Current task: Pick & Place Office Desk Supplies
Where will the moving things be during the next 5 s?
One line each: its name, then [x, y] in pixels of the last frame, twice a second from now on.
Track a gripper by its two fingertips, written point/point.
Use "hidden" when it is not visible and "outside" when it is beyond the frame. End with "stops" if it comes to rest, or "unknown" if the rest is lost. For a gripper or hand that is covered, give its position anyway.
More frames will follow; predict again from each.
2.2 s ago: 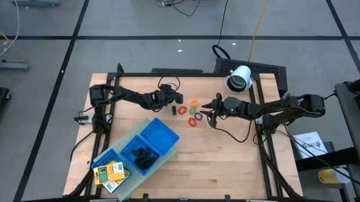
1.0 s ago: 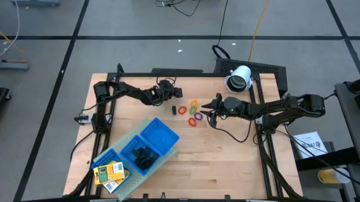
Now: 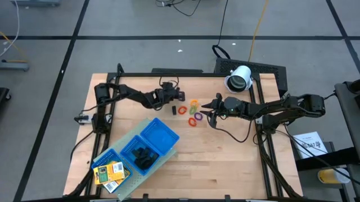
black hair tie: [174, 111] [174, 111] [174, 111] hidden hidden hidden hidden [169, 122] [151, 147] [146, 155] [145, 158]
blue plastic basket: [160, 136] [160, 136] [160, 136] [162, 136] [172, 133] [182, 133] [192, 133] [198, 132] stops
robot's left gripper: [178, 90]/[178, 90] [192, 87]/[193, 87] [185, 95]/[186, 96] [173, 107]/[178, 110] [169, 108]/[176, 111] [170, 108]/[174, 110] [177, 109]/[177, 109] [172, 119]/[172, 119] [152, 153]/[151, 154] [149, 148]/[148, 156] [153, 144]/[151, 156]
robot's right gripper: [200, 111]/[201, 107] [200, 111]/[201, 107] [200, 111]/[201, 107] [200, 111]/[201, 107] [200, 111]/[201, 107] [200, 111]/[202, 107] [200, 111]/[201, 107] [200, 111]/[202, 107] [200, 111]/[202, 107] [200, 110]/[201, 107] [200, 120]/[201, 116]

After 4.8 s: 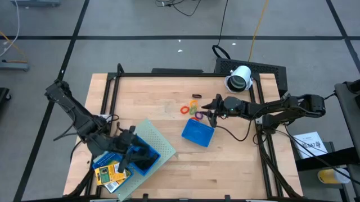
blue plastic basket: [198, 132] [198, 132] [200, 133] [197, 131] [191, 122] [187, 116] [187, 116] [184, 117] [165, 126] [163, 132] [161, 136]
robot's left gripper: [150, 148]/[148, 159] [155, 137]/[154, 149] [156, 132]/[157, 143] [156, 132]/[156, 143] [159, 119]/[162, 129] [174, 109]/[178, 115] [175, 106]/[179, 111] [175, 109]/[176, 110] [161, 114]/[161, 114] [155, 117]/[155, 118] [154, 125]/[154, 125]
robot's right gripper: [200, 112]/[201, 108] [204, 127]/[205, 121] [207, 128]/[208, 124] [205, 127]/[206, 127] [201, 113]/[201, 113] [196, 111]/[196, 111] [196, 110]/[196, 110] [197, 113]/[197, 110] [203, 115]/[204, 107] stops

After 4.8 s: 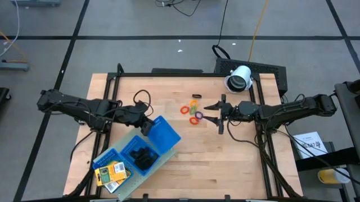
black hair tie: [197, 96] [197, 96] [197, 96] [197, 96] [197, 96] [197, 96] [197, 96] [194, 96] [188, 105] [185, 116] [184, 114]
robot's left gripper: [155, 123]/[155, 123] [151, 129]/[152, 129] [150, 131]/[151, 133] [151, 129]/[154, 134] [153, 121]/[155, 127] [151, 106]/[155, 111] [154, 103]/[159, 109] [156, 100]/[161, 105] [174, 103]/[178, 111] [184, 110]/[186, 119] [184, 111]/[186, 119]
robot's right gripper: [203, 116]/[204, 108] [203, 116]/[204, 108] [203, 116]/[204, 109] [203, 116]/[204, 109] [200, 112]/[202, 105] [202, 99]/[204, 94] [199, 97]/[200, 94] [197, 93]/[197, 93] [191, 107]/[191, 107] [187, 113]/[187, 113] [187, 114]/[187, 114]

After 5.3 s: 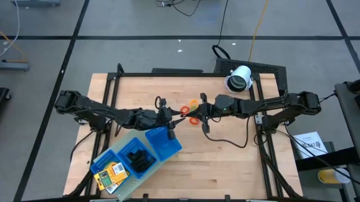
black hair tie: [183, 116] [184, 117] [156, 143] [145, 149] [138, 151] [135, 150] stops
red spiral hair tie: [194, 121] [194, 121] [194, 121] [194, 121] [194, 121] [194, 120] [194, 120] [194, 120] [192, 118] [189, 113] [189, 114]
robot's left gripper: [184, 113]/[186, 118] [184, 117]/[184, 118] [153, 139]/[153, 139] [136, 150]/[136, 152] [138, 146]/[137, 151] [142, 123]/[143, 128] [147, 114]/[150, 120] [153, 111]/[158, 118] [158, 110]/[162, 116] [165, 105]/[169, 113] [184, 111]/[186, 120]
robot's right gripper: [187, 115]/[187, 115] [190, 117]/[189, 113] [196, 120]/[196, 112] [196, 120]/[196, 113] [196, 120]/[196, 113] [201, 119]/[202, 113] [196, 126]/[196, 119] [196, 126]/[196, 121] [194, 120]/[194, 119] [192, 111]/[192, 111] [193, 115]/[193, 115]

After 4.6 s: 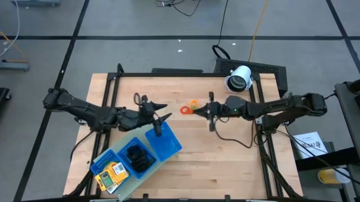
red spiral hair tie: [188, 112] [189, 115] [189, 118] [189, 121] [178, 131] [166, 141] stops
robot's left gripper: [168, 105]/[172, 113] [186, 113]/[188, 122] [188, 111]/[190, 119] [190, 121]/[190, 123] [175, 132]/[175, 133] [166, 139]/[166, 142] [164, 136]/[163, 144] [164, 128]/[163, 137] [165, 126]/[164, 135] stops
robot's right gripper: [193, 111]/[193, 111] [193, 115]/[193, 115] [193, 119]/[193, 119] [193, 120]/[193, 119] [194, 119]/[194, 116] [194, 120]/[194, 116] [193, 122]/[192, 118] [183, 132]/[182, 128] [176, 136]/[175, 133] stops

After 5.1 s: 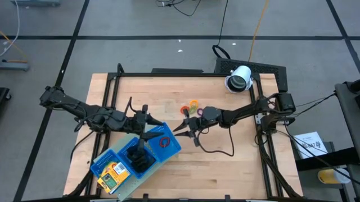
purple spiral hair tie: [201, 112] hidden hidden [202, 112] [203, 112] [194, 109] [194, 120] [184, 123] [184, 123] [178, 126] [168, 131]
robot's left gripper: [165, 125]/[164, 134] [165, 123]/[165, 132] [165, 123]/[165, 132] [165, 123]/[164, 132] [165, 122]/[165, 131] [172, 119]/[172, 128] [180, 116]/[181, 125] [185, 118]/[186, 126] [185, 122]/[186, 125] [182, 123]/[182, 123] [161, 141]/[160, 142]
robot's right gripper: [174, 135]/[173, 132] [171, 135]/[170, 132] [187, 115]/[188, 112] [201, 118]/[203, 112] [206, 116]/[206, 115] [197, 111]/[197, 110] [199, 120]/[199, 120] [189, 122]/[189, 121] [188, 122]/[188, 121] [191, 121]/[189, 115] [193, 121]/[191, 113]

